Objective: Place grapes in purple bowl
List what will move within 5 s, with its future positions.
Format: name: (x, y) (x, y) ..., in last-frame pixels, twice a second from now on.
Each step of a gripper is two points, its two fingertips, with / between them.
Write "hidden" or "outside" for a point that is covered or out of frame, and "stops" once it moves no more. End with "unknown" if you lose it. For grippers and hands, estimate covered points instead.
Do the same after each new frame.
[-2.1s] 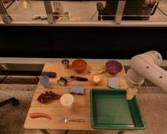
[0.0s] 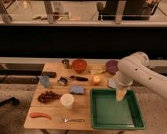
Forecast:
robot's right gripper: (118, 99)/(112, 80) (109, 100)/(102, 81) (100, 102)/(92, 83) (90, 103)/(81, 85) (79, 105)/(70, 87) (71, 106)/(61, 89) (64, 107)/(53, 90) (56, 105)/(45, 88) (42, 107)/(30, 91) (31, 108)/(19, 92) (32, 106)/(21, 90)

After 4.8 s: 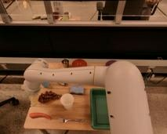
bunch of dark red grapes: (49, 97) (49, 97) (49, 97) (49, 97) (49, 97) (49, 97) (49, 97) (48, 97) (49, 97) (48, 90) (53, 86)
robot's right gripper: (32, 107)/(20, 91) (32, 106)/(20, 91) (34, 105)/(24, 90) (39, 104)/(29, 90) (44, 104)/(36, 89) (46, 104)/(38, 90) (49, 101)/(45, 93) (48, 97)/(48, 96) (49, 96)/(48, 95) (47, 90)/(47, 89) (52, 78)/(51, 77)

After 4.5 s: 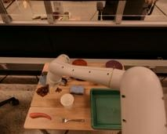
bunch of dark red grapes: (48, 90) (53, 86) (58, 82) (63, 78) (67, 74) (72, 70) (75, 67) (75, 66) (78, 65) (87, 65) (94, 63)
robot's right gripper: (47, 90)/(47, 89) (52, 78)/(51, 77) (64, 70)/(63, 69) (79, 71)/(78, 69) (77, 69)/(77, 68) (77, 68)/(77, 66) (75, 66)/(75, 65) (76, 65)/(76, 63) (79, 64)/(79, 62) (87, 65)/(88, 62) (94, 64)/(96, 59)

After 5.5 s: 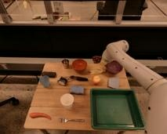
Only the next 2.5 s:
bunch of dark red grapes: (100, 62) (104, 62) (110, 63) (112, 63) (111, 62) (111, 61)
robot's right gripper: (100, 63)/(101, 57) (104, 63)/(105, 57) (109, 64)/(110, 59) (111, 64)/(113, 59) (111, 63)/(113, 57) (111, 63)/(113, 56)

